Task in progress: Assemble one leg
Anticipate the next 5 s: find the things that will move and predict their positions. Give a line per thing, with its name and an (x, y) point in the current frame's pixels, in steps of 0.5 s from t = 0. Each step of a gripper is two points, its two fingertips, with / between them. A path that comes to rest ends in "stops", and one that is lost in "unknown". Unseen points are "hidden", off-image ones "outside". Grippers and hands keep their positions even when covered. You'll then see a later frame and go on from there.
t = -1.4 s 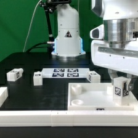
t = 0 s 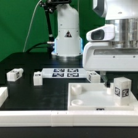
gripper: (111, 87)/(137, 87) (107, 88)/(131, 86) (114, 87)/(124, 86) (115, 87)/(127, 87) (119, 86)/(128, 88) (116, 84)/(132, 90) (112, 85)/(137, 88) (110, 87)/(136, 87) (109, 88)/(132, 86) (115, 87)/(126, 86) (116, 87)/(128, 87)

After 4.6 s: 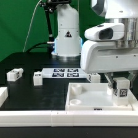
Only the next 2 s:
white table leg with tags: (121, 92) (120, 92) (111, 91) stops
white square tabletop: (98, 96) (98, 96) (92, 95) stops
gripper: (115, 87)/(126, 87) (114, 87)/(126, 88) (106, 85)/(116, 88) (99, 84)/(121, 90) (99, 84)/(121, 90)

